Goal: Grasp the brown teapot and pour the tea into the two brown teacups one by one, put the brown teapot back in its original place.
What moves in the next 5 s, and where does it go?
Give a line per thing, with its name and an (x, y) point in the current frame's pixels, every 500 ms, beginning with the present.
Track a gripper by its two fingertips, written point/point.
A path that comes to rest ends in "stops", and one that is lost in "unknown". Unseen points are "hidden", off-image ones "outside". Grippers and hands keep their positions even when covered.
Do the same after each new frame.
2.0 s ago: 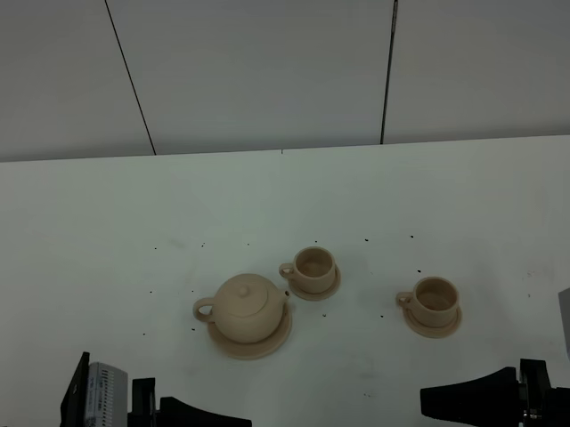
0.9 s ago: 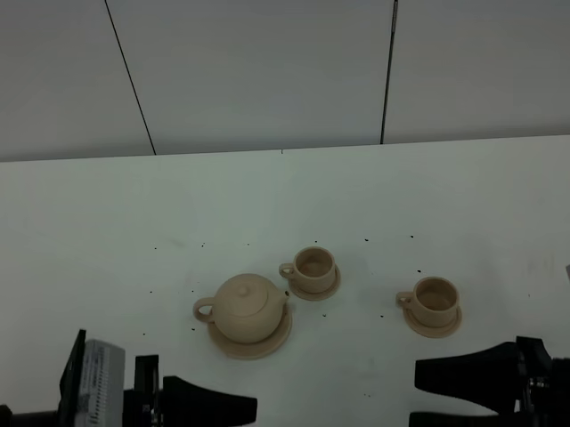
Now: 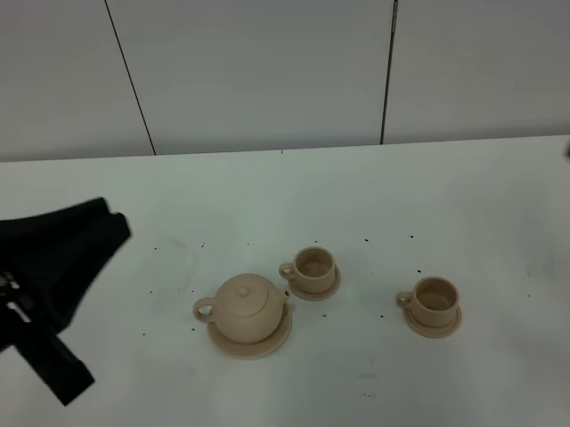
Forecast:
left gripper: (102, 204)/(126, 226) (78, 196)/(104, 219) (77, 196)/(103, 219) (84, 205)/(109, 227) (91, 214)/(115, 236) (90, 214)/(114, 235) (81, 210)/(106, 230) (79, 207)/(103, 224) (99, 205)/(122, 218) (122, 211)/(140, 228) (69, 270)/(83, 289)

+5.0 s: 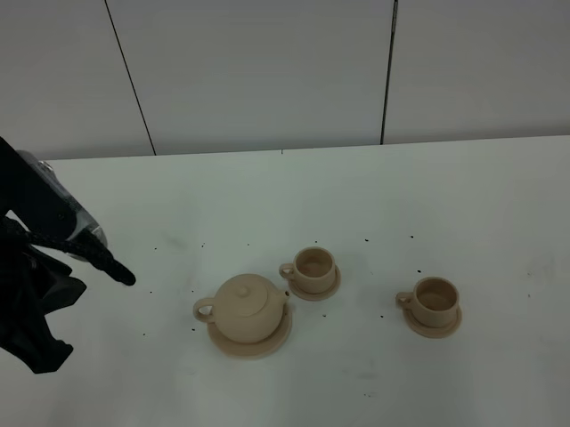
left gripper: (69, 270)/(83, 289) (94, 300)/(103, 319) (120, 315)/(126, 334) (120, 256)/(127, 272) (124, 222)/(131, 236) (138, 242)/(141, 258) (141, 249)/(144, 265) (163, 241)/(163, 258) (195, 232)/(193, 248) (198, 242)/(195, 259) (200, 254)/(196, 272)

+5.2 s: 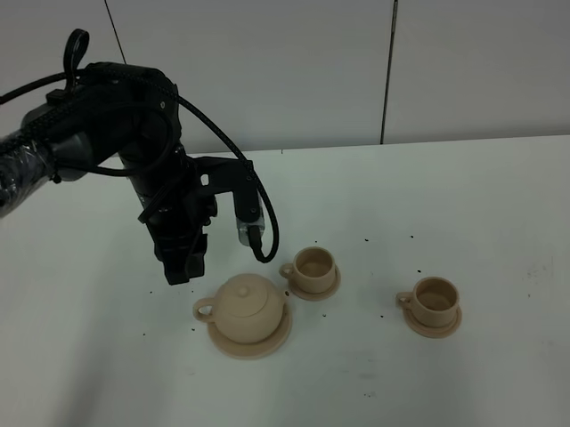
left gripper: (200, 257)/(197, 276) (209, 274)/(203, 295) (205, 286)/(197, 309) (198, 289)/(188, 312) (199, 290)/(189, 313) (205, 295)/(194, 318) (208, 301)/(196, 324) (210, 301)/(199, 324) (212, 302)/(201, 325) stops

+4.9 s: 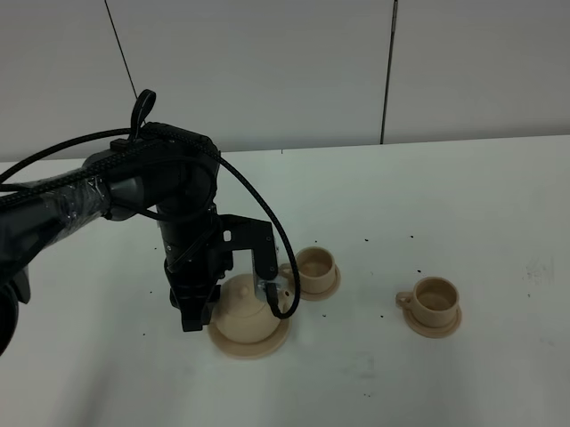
brown teapot: (245, 309) (245, 309) (246, 310) (246, 310) (245, 309) (241, 305) (236, 309) (236, 291) (247, 263) (262, 221) (320, 215)
left gripper: (214, 302)/(203, 326) (212, 306)/(204, 324) (209, 312)/(204, 323) (207, 317)/(204, 322) (206, 316)/(203, 321) (201, 309)/(198, 315) (195, 311)/(193, 317) (194, 296)/(191, 302) (206, 269)/(203, 275) (221, 228)/(219, 235) (280, 221)/(277, 227)

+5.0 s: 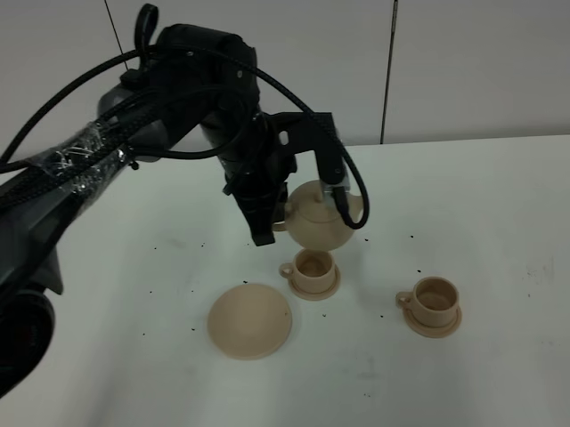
brown teapot: (320, 215) (356, 218) (376, 227) (397, 235) (397, 235) (392, 234) (387, 232) (391, 233) (394, 235) (409, 239) (403, 232)
left gripper: (280, 221)/(277, 227) (316, 224)/(313, 230) (338, 231)/(335, 237) (359, 238)/(356, 244) (361, 237)/(358, 243) (357, 233)/(355, 240) (354, 230)/(352, 237) (355, 228)/(352, 234) (355, 225)/(353, 232) (369, 227)/(367, 234) (363, 222)/(361, 228)

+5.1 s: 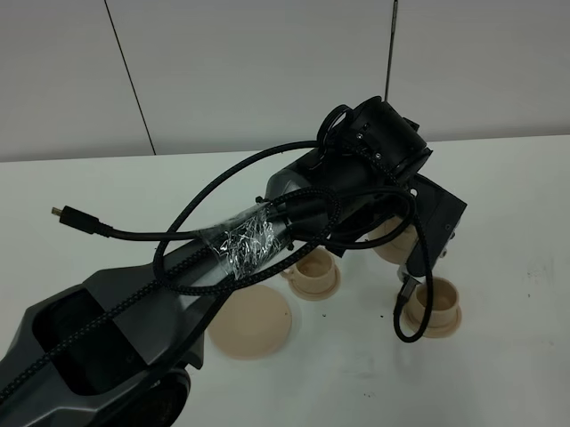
brown teapot: (402, 231) (403, 235) (404, 234) (404, 234) (405, 231) (403, 235) (402, 238) (399, 239) (396, 240) (398, 246) (401, 253)

